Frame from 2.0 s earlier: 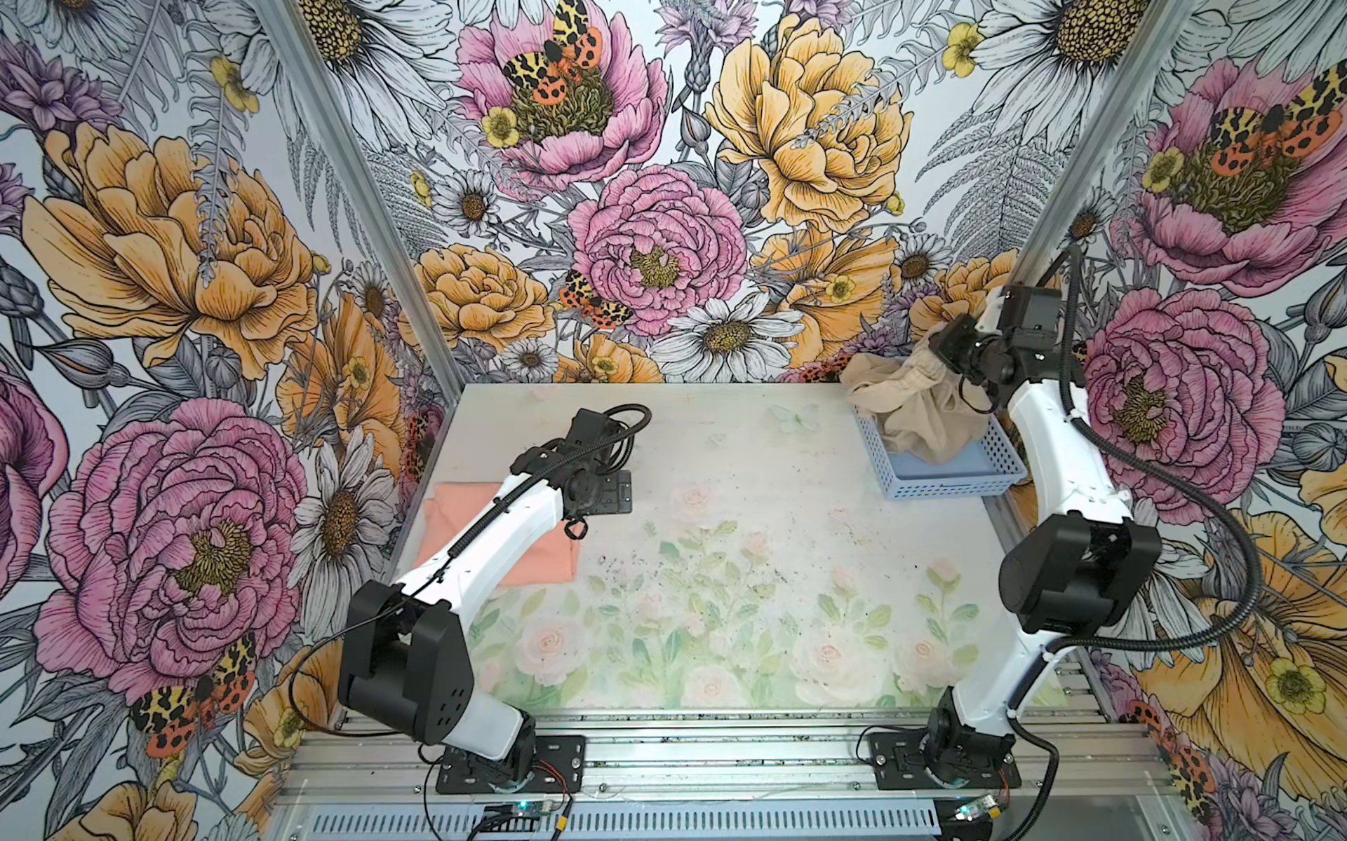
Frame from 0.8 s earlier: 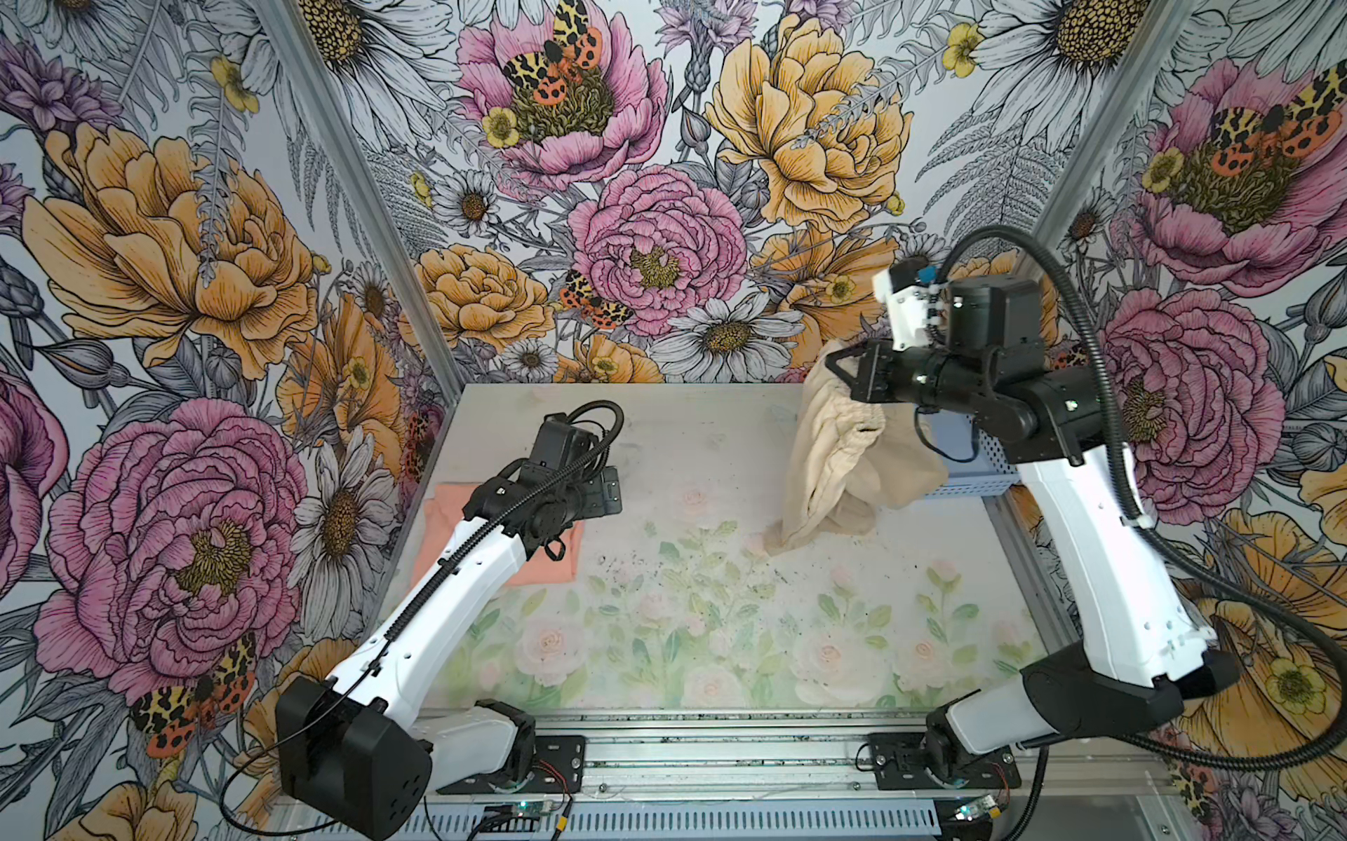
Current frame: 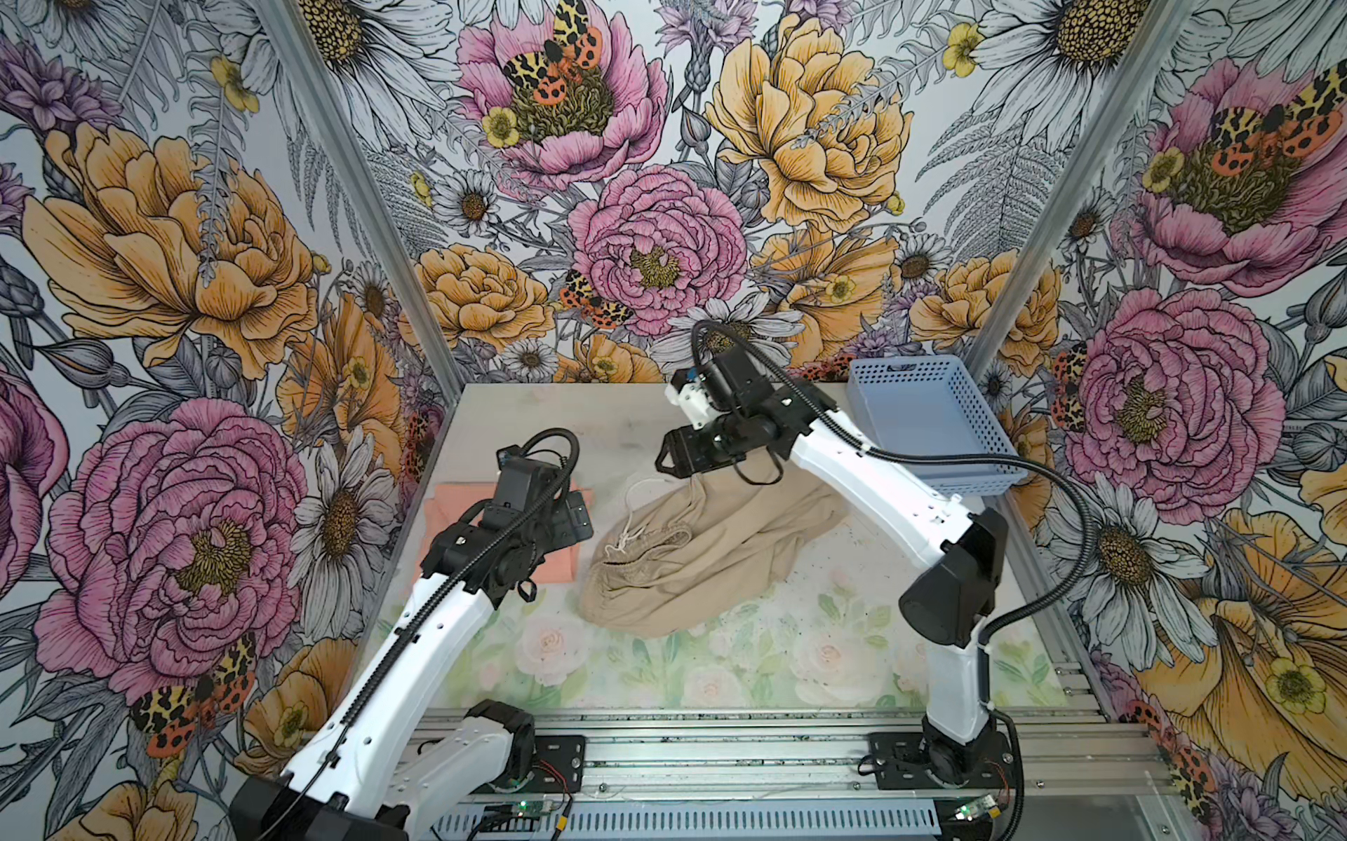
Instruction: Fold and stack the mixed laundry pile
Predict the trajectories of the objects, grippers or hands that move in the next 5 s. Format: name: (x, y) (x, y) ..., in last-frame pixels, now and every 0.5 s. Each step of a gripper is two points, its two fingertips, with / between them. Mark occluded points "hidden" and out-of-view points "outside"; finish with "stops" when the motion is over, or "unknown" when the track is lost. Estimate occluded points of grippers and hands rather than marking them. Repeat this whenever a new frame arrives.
beige shorts: (701, 547) (704, 545) (705, 545) (705, 545) (705, 545) (705, 539) (705, 531) (715, 511) (723, 496) (714, 512) (703, 526)
left gripper: (570, 536)/(591, 530) (649, 545)/(670, 544) (677, 545)/(696, 545) (673, 546)/(692, 546) (680, 547)/(690, 547) (669, 526)/(678, 526) (653, 501)/(662, 501) (627, 477)/(635, 478) (604, 452)/(611, 454) (596, 452)/(605, 452) (591, 466)/(606, 464)
right gripper: (655, 463)/(667, 475) (763, 478)/(772, 491) (802, 473)/(809, 487) (813, 469)/(821, 484) (815, 471)/(823, 485) (817, 467)/(824, 478) (820, 461)/(825, 469) (873, 438)/(876, 444) (895, 401)/(900, 411) (857, 397)/(866, 412) (834, 457)/(845, 468)

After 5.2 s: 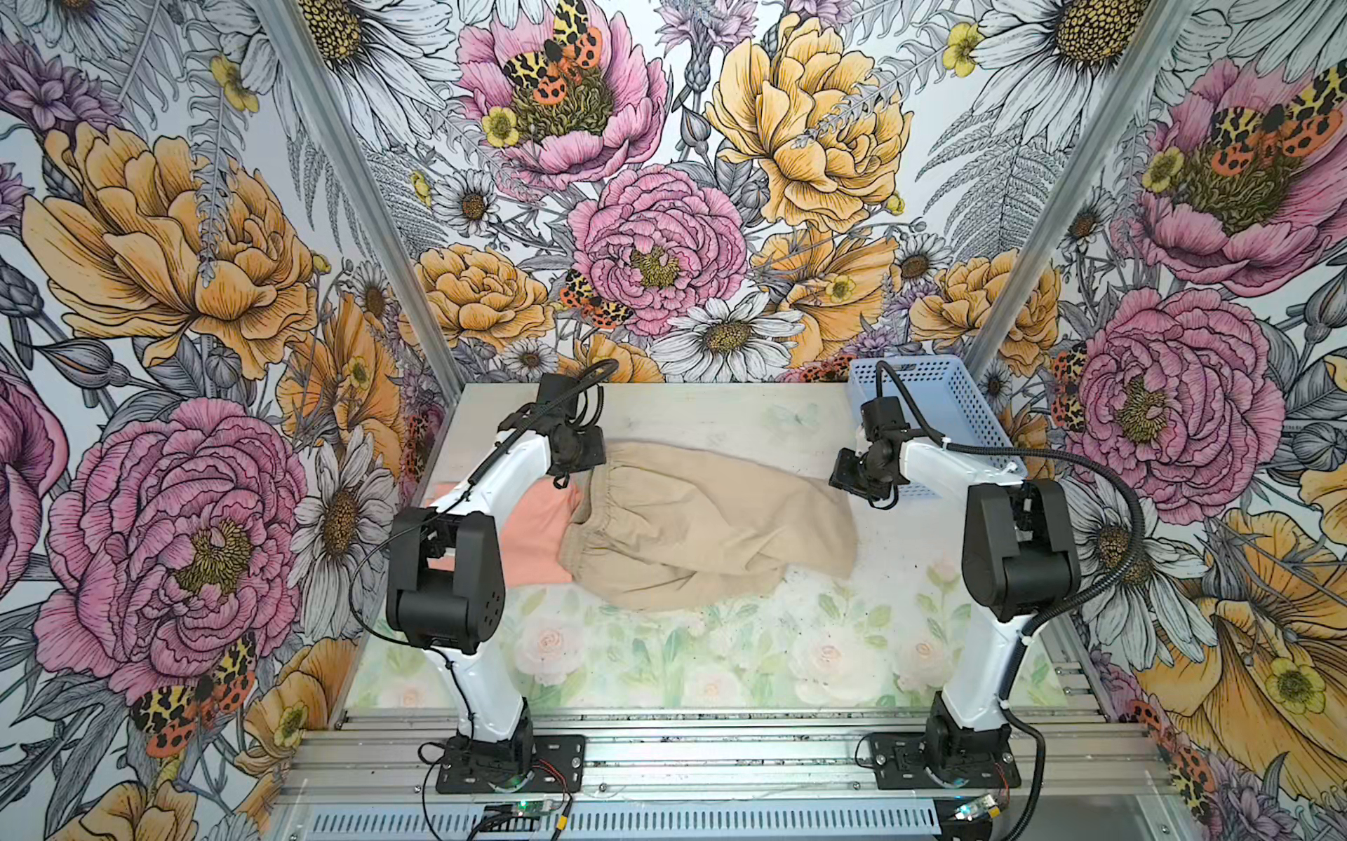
beige shorts: (703, 526) (703, 528) (714, 501) (721, 471) (720, 486) (720, 486) (720, 486) (720, 486) (720, 486) (728, 492) (728, 494)
left gripper: (587, 465)/(604, 463) (593, 469)/(604, 467) (595, 432)/(603, 433) (596, 404)/(602, 405) (596, 437)/(604, 434) (591, 442)/(607, 438) (588, 476)/(609, 470) (585, 492)/(608, 486) (591, 490)/(602, 488) stops
right gripper: (829, 479)/(840, 488) (831, 479)/(838, 484) (854, 429)/(859, 435) (865, 381)/(869, 388) (829, 390)/(836, 397) (828, 388)/(839, 399) (824, 438)/(838, 449) (823, 471)/(838, 481) (825, 479)/(831, 484) (846, 479)/(852, 484) (850, 485)/(861, 497)

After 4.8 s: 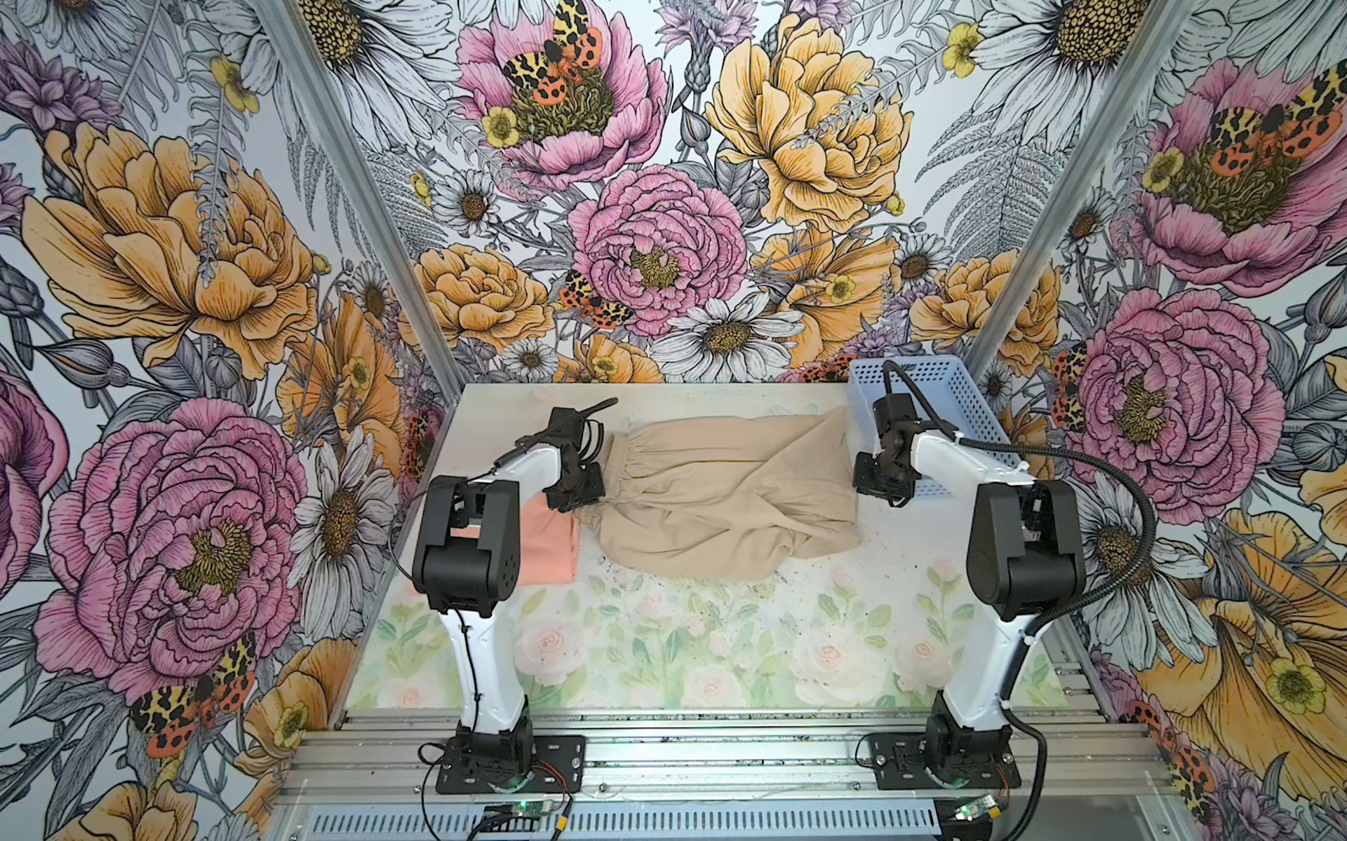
beige shorts: (728, 494) (728, 494) (728, 494) (728, 494) (729, 496) (733, 502) (740, 513) (745, 521) (745, 520) (736, 519) (730, 519)
left gripper: (593, 498)/(602, 496) (593, 498)/(602, 496) (593, 498)/(602, 496) (593, 498)/(602, 496) (593, 500)/(602, 498) (593, 506)/(601, 504) (588, 520)/(601, 516) (609, 491)/(628, 486) (629, 483)/(643, 481) (606, 474)/(620, 471) (595, 497)/(612, 493)
right gripper: (852, 479)/(863, 492) (844, 496)/(857, 507) (843, 499)/(854, 508) (844, 502)/(852, 509) (852, 505)/(858, 509) (866, 509)/(872, 514) (877, 520)/(884, 526) (883, 528)/(890, 534) (880, 526)/(887, 532) (871, 507)/(879, 517) (842, 533)/(851, 545)

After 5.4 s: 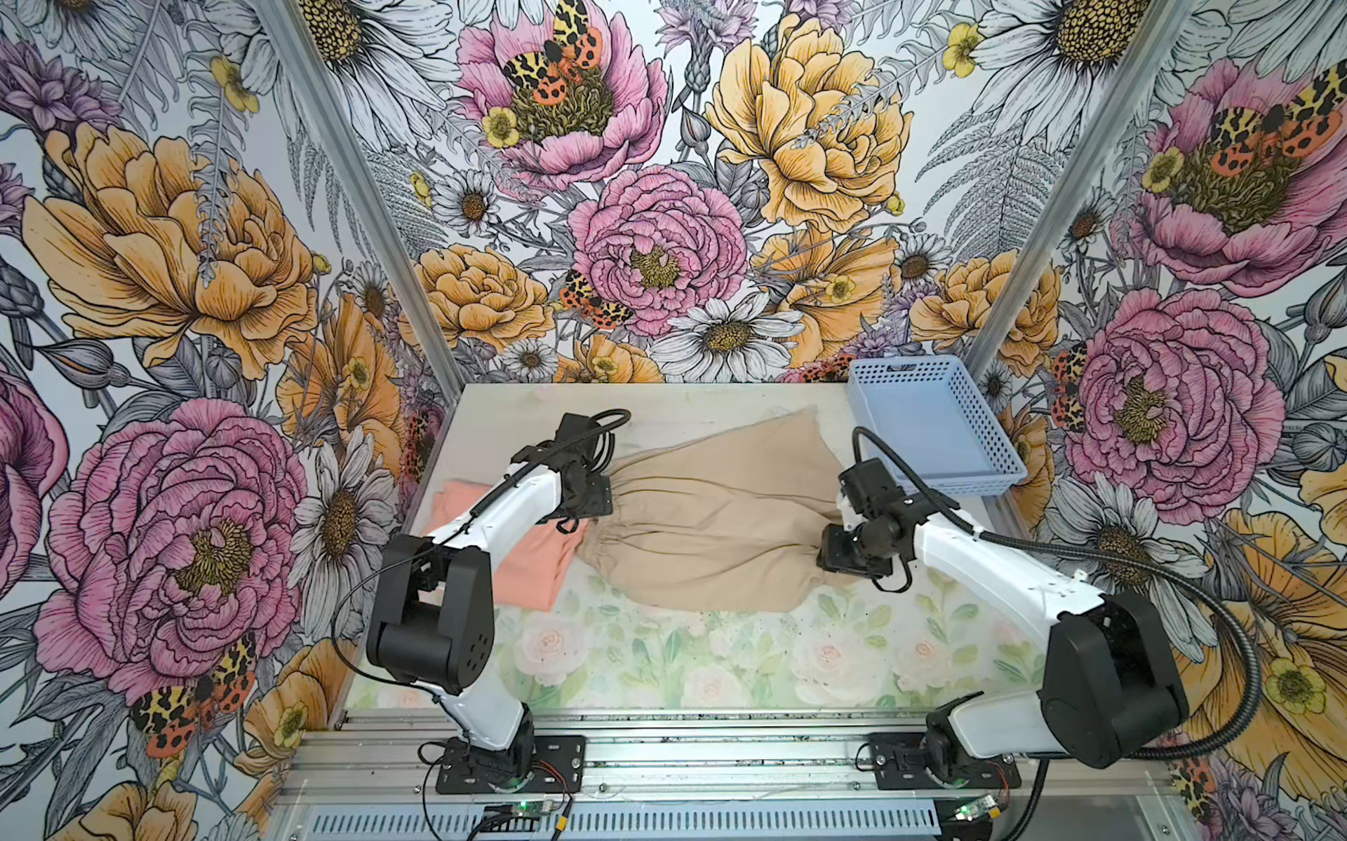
left gripper: (589, 517)/(608, 513) (598, 555)/(617, 551) (610, 599)/(629, 595) (621, 575)/(629, 571) (609, 530)/(617, 527) (596, 513)/(609, 509) (595, 521)/(608, 516) (596, 539)/(606, 535) stops
right gripper: (819, 557)/(829, 570) (804, 572)/(812, 584) (827, 570)/(834, 578) (829, 561)/(835, 568) (841, 539)/(846, 547) (843, 550)/(852, 563) (831, 564)/(840, 574) (856, 532)/(862, 538) (865, 522)/(874, 531) (862, 560)/(875, 573) (861, 569)/(870, 578)

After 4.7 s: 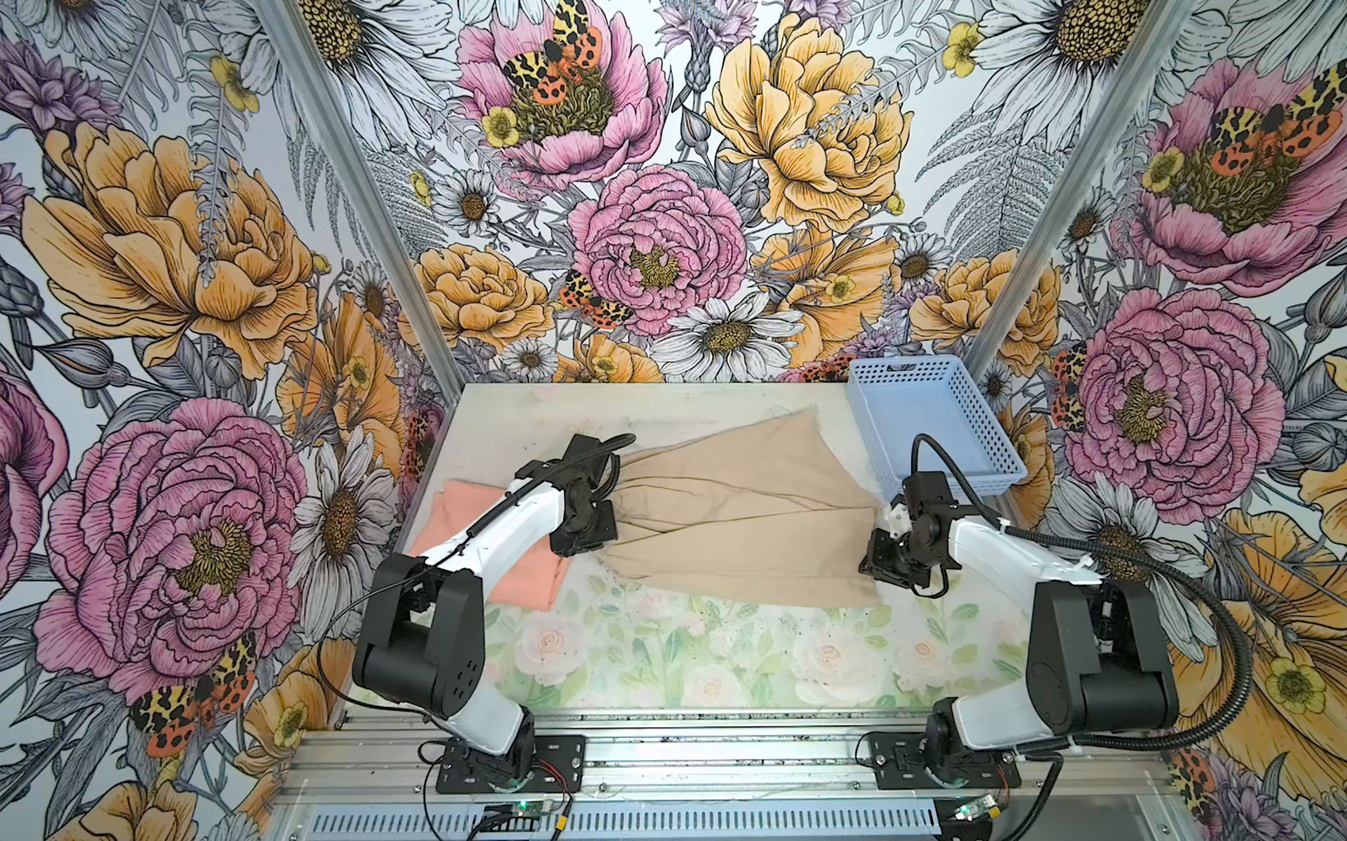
left gripper: (600, 545)/(608, 542) (600, 545)/(608, 542) (602, 551)/(610, 548) (604, 557)/(612, 553) (613, 591)/(622, 585) (606, 585)/(614, 578) (601, 572)/(618, 564) (607, 590)/(624, 582) (610, 584)/(627, 576) stops
right gripper: (859, 566)/(871, 578) (863, 572)/(869, 578) (890, 548)/(896, 554) (918, 524)/(922, 530) (946, 522)/(950, 528) (917, 460)/(921, 466) (891, 414)/(900, 425) (878, 433)/(888, 445) (871, 443)/(883, 455) (829, 463)/(844, 473) (831, 467)/(846, 475)

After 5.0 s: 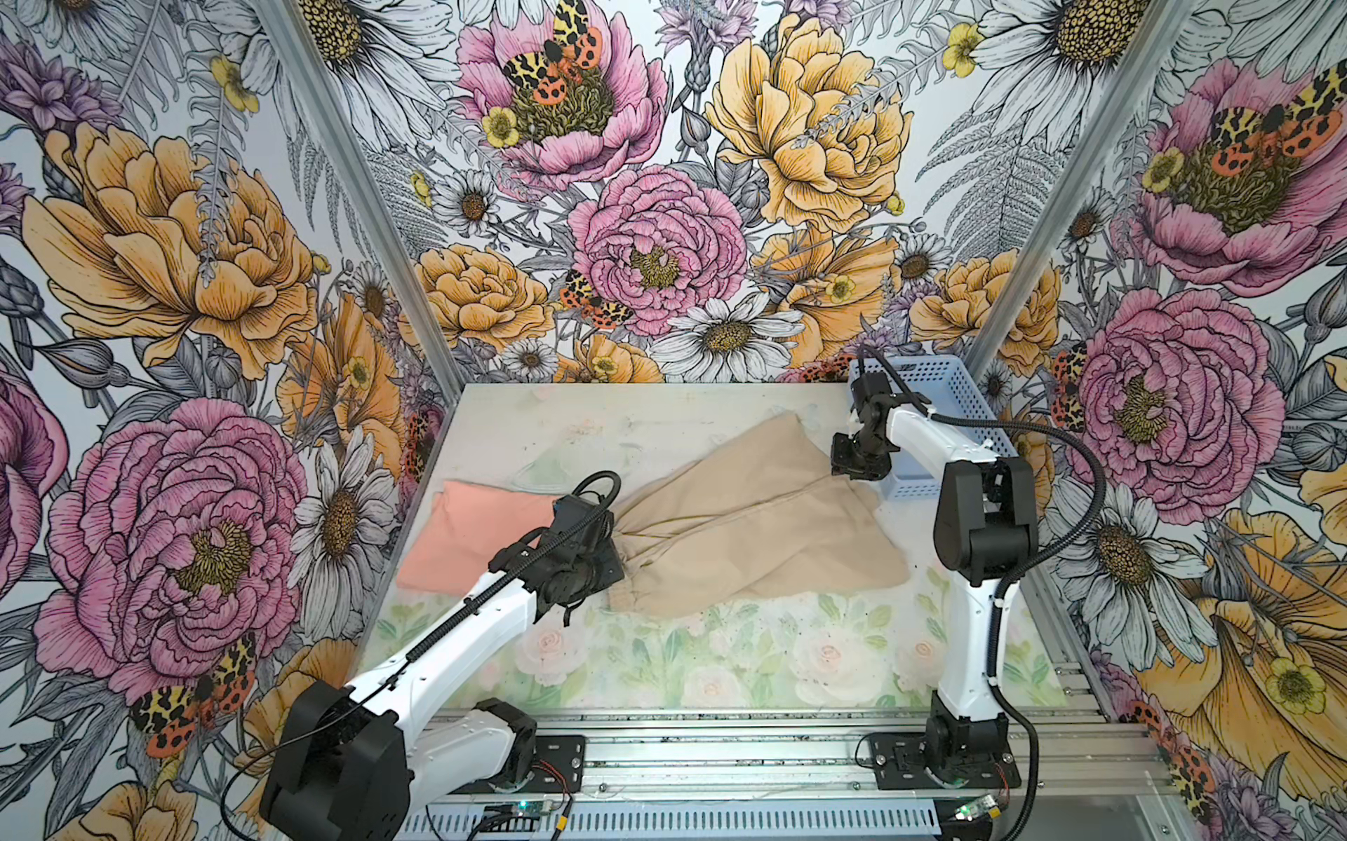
right gripper: (831, 467)/(846, 475) (831, 475)/(838, 479) (853, 469)/(859, 474) (876, 462)/(881, 468) (902, 457)/(906, 463) (938, 451)/(941, 458) (927, 421)/(930, 429) (869, 382)/(873, 389) (824, 366)/(829, 372) (801, 377)/(808, 381) (785, 391)/(793, 396)

